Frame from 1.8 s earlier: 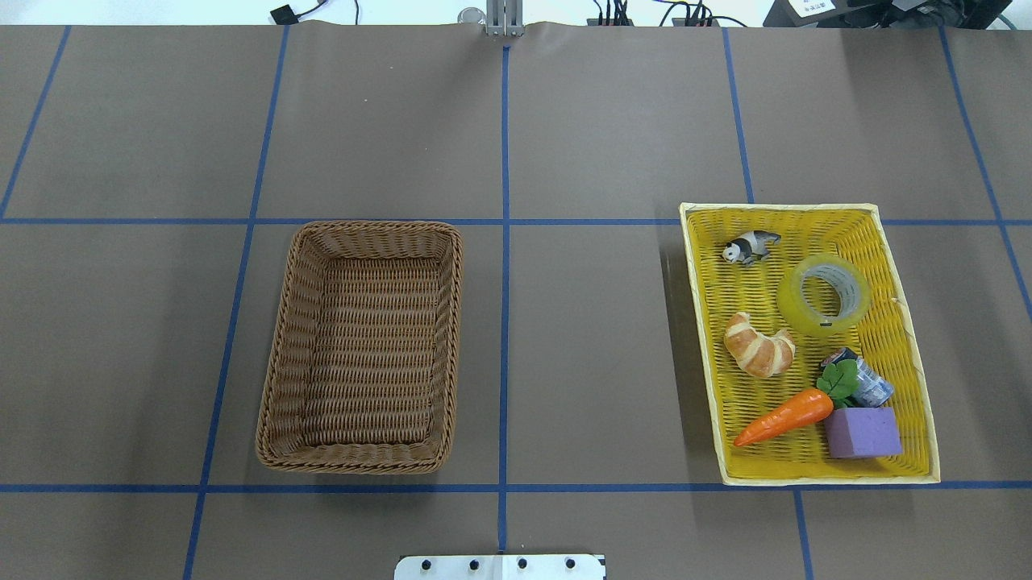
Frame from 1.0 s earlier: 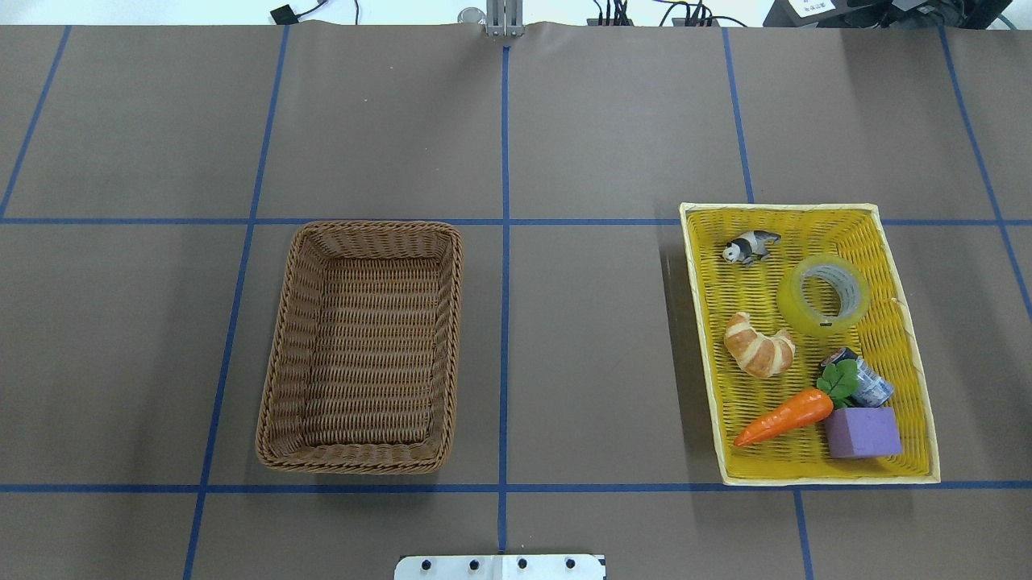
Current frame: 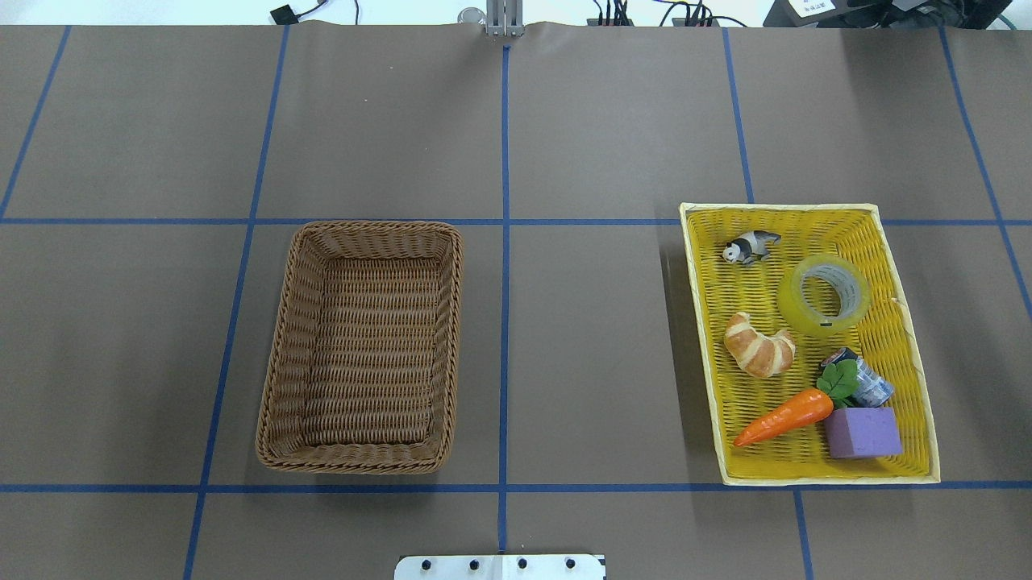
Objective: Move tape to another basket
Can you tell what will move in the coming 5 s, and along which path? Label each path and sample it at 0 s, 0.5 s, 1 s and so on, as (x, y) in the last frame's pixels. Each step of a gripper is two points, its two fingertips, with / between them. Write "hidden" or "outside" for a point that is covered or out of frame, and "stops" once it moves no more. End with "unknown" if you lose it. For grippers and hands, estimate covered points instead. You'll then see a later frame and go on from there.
yellow tape roll: (824, 295) (824, 295) (824, 295) (824, 295) (824, 295) (824, 295) (819, 288) (814, 282) (804, 271) (762, 229) (719, 188)
robot's left gripper: outside outside outside outside outside outside outside outside outside outside outside/(30, 138)
robot's right gripper: outside outside (920, 179)/(970, 155) (835, 220)/(892, 204) (820, 245)/(869, 226) (821, 259)/(862, 240) (824, 273)/(859, 254) (835, 270)/(845, 264) (835, 255)/(845, 249) (837, 210)/(848, 204) (768, 165)/(781, 162)

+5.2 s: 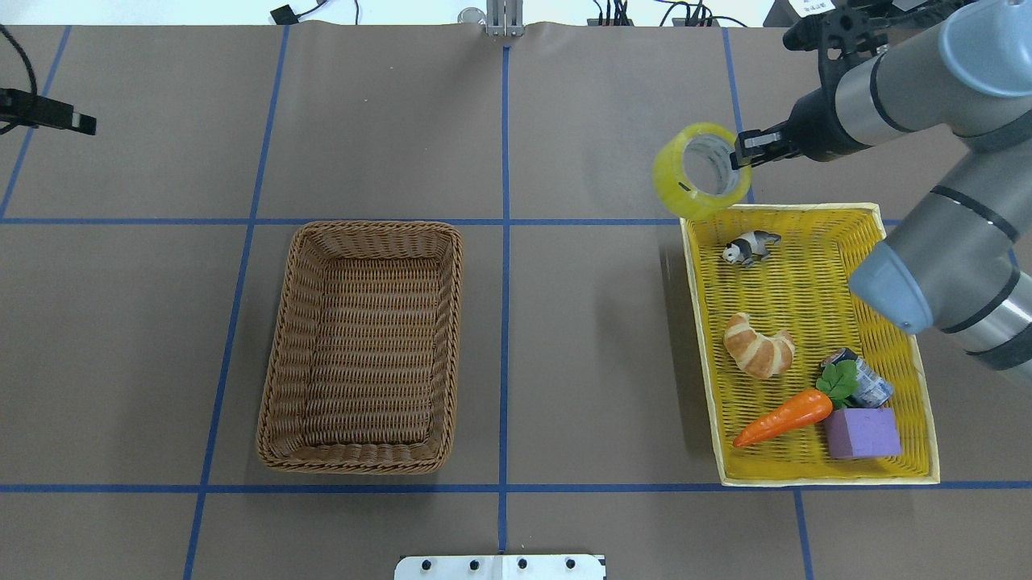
yellow tape roll: (701, 171) (609, 175) (526, 184) (478, 194) (449, 217) (434, 227) (421, 237) (420, 237) (413, 244) (404, 261) (398, 279)
robot's left gripper: (41, 118)/(93, 125) (208, 132)/(256, 129) (311, 179)/(356, 172) (356, 213)/(397, 204) (369, 214)/(411, 203) (383, 222)/(425, 212) (391, 222)/(424, 213) (396, 223)/(421, 215) (390, 228)/(415, 218) (379, 252)/(400, 239) (378, 273)/(397, 262)
robot's right gripper: (731, 163)/(743, 161) (640, 170)/(653, 169) (560, 179)/(574, 179) (514, 191)/(528, 191) (484, 216)/(499, 215) (464, 232)/(479, 232) (461, 234)/(476, 233) (454, 230)/(485, 228) (485, 202)/(550, 200) (646, 134)/(709, 128) (807, 107)/(864, 91)

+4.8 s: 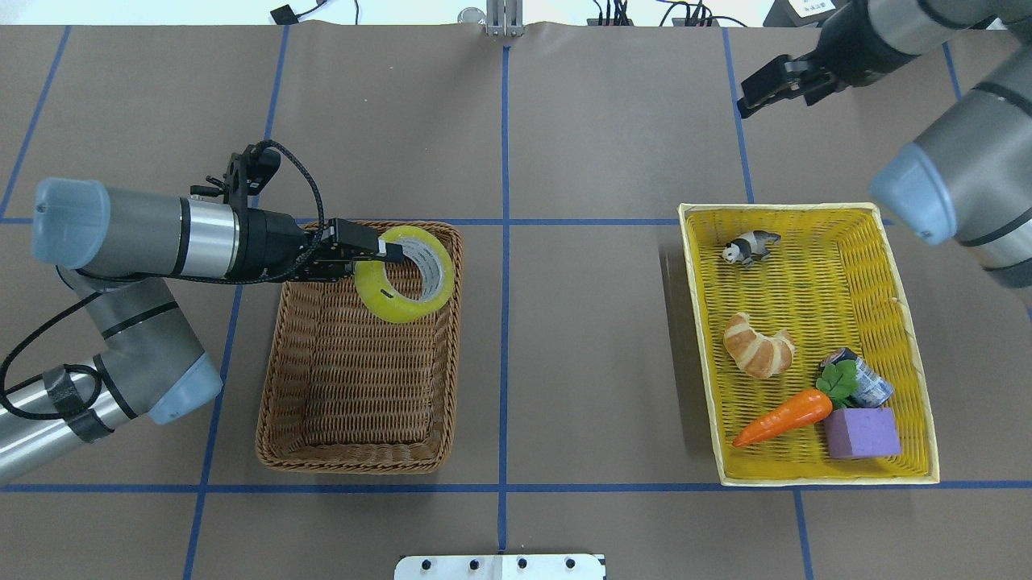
yellow tape roll: (403, 274) (392, 287) (365, 296) stops
robot's left gripper: (381, 266)/(400, 254) (372, 276)/(391, 268) (326, 276)/(353, 272) (238, 192)/(264, 182) (107, 124)/(147, 126) outside outside outside outside outside outside
robot's right gripper: (744, 113)/(804, 100) (844, 109)/(899, 92) (850, 112)/(904, 94) (893, 139)/(948, 122) outside outside outside outside outside outside outside

